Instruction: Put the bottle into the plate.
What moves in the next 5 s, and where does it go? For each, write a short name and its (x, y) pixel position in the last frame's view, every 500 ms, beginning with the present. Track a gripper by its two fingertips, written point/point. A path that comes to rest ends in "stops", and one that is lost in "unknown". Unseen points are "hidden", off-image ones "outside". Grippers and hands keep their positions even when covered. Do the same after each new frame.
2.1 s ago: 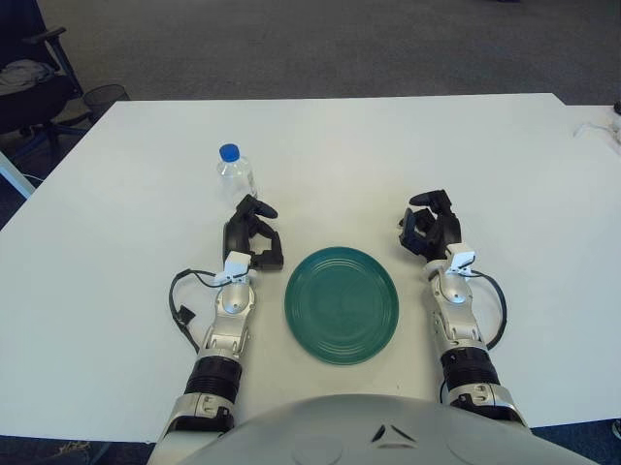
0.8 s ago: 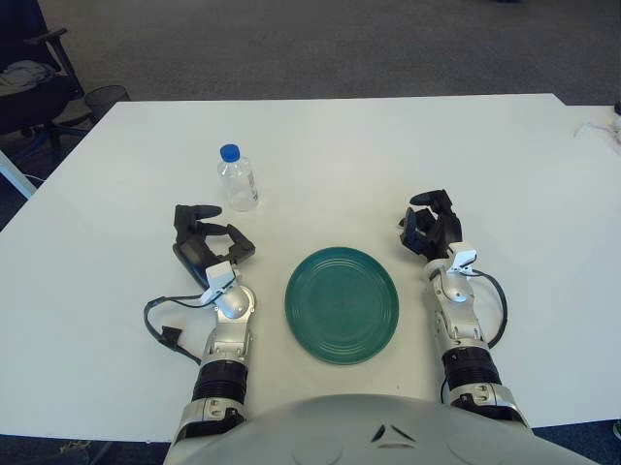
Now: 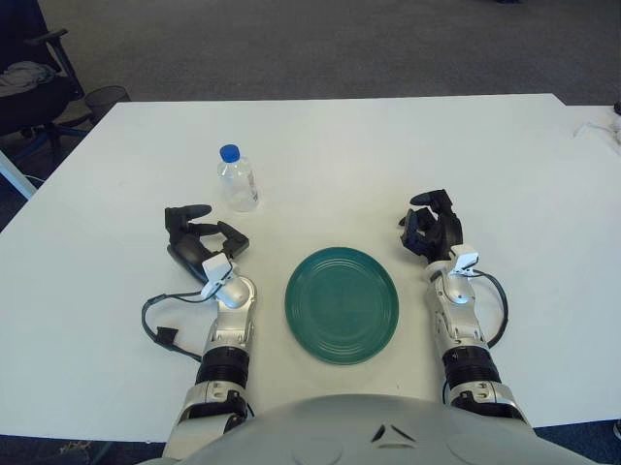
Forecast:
left gripper: (218, 223)/(211, 208) (241, 217)/(232, 202) (264, 215)/(229, 189) (258, 210)/(199, 183) (254, 208)/(185, 186) (252, 202)/(182, 183) (246, 191)/(182, 173) (244, 188)/(183, 169) (244, 188)/(186, 167) (252, 189)/(200, 164) (259, 191)/(214, 162)

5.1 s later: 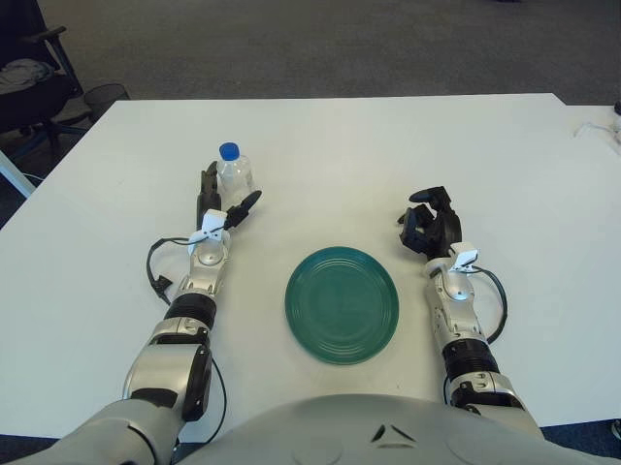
clear plastic bottle with blue cap: (237, 180) (240, 178) (244, 176) (247, 173) (248, 171) (249, 171) (252, 169) (276, 172) (278, 174) (279, 173) (281, 158)
left gripper: (260, 191)/(216, 162) (264, 187)/(223, 159) (268, 182)/(229, 157) (272, 178)/(236, 154) (274, 174)/(238, 152) (275, 172)/(239, 152) (278, 172)/(244, 153) (292, 175)/(271, 160) (294, 176)/(274, 160) (296, 177)/(277, 159) (299, 165)/(282, 142)

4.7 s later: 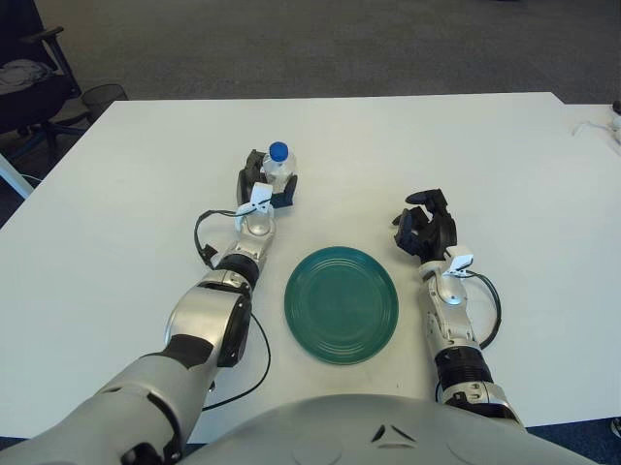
clear plastic bottle with blue cap: (278, 171) (283, 149) (316, 179) (331, 224) (346, 268) (355, 286) (353, 292) (356, 297) (358, 288) stops
left gripper: (296, 175)/(277, 158) (301, 158)/(285, 131) (311, 205)/(336, 159) (324, 239)/(354, 208) (336, 272)/(372, 257) (340, 282)/(383, 274) (333, 288)/(379, 286) (334, 292)/(384, 290) (333, 292)/(382, 270) (333, 282)/(393, 244) (332, 273)/(406, 225)

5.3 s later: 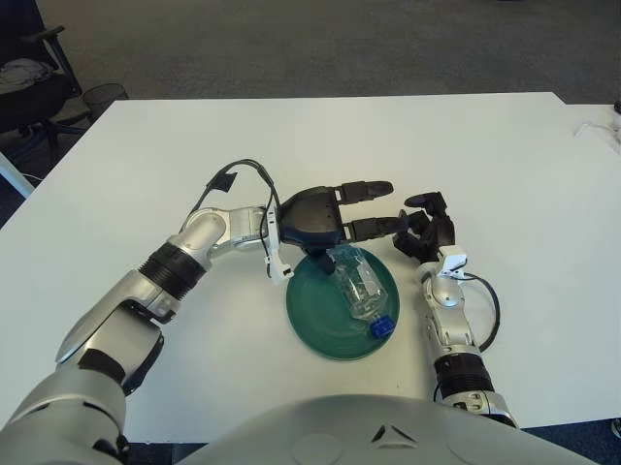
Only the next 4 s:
left gripper: (331, 272)/(408, 223) (340, 252)/(394, 187) (314, 175)/(335, 115) (261, 149)/(260, 116) (243, 169)/(241, 157) (250, 186)/(249, 180) (253, 195)/(252, 189) stops
right gripper: (402, 210)/(405, 203) (396, 203)/(406, 196) (393, 203)/(407, 195) (391, 202)/(405, 192) stops

